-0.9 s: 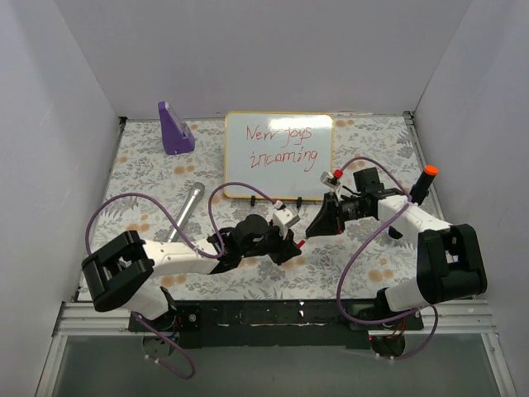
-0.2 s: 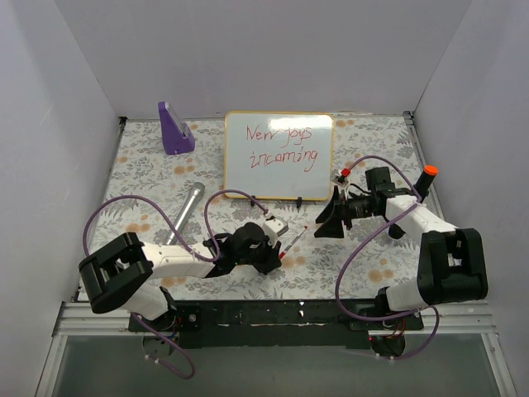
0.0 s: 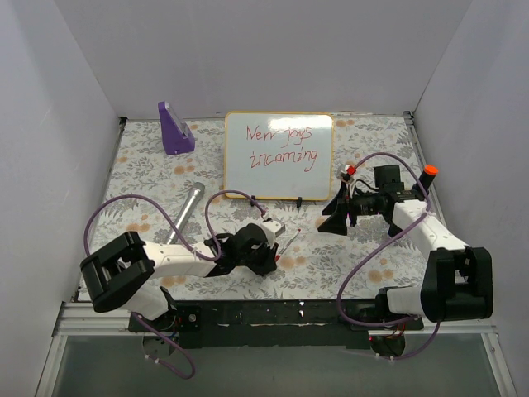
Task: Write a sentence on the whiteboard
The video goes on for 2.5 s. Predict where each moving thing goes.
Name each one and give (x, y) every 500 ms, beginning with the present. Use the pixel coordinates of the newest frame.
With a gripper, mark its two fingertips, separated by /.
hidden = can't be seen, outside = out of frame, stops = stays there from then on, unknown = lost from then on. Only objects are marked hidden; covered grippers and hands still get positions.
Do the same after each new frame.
white marker with red cap: (287, 246) (280, 247) (276, 247) stops
robot's left gripper: (273, 265)/(276, 267) (261, 249)/(284, 261) (238, 202)/(265, 209) (225, 198)/(252, 207) (218, 201)/(244, 210) (218, 181)/(243, 189)
robot's right gripper: (317, 228)/(321, 213) (322, 226)/(327, 209) (324, 233)/(327, 213) (339, 221)/(348, 196) (355, 191)/(375, 172) (364, 176)/(392, 162)

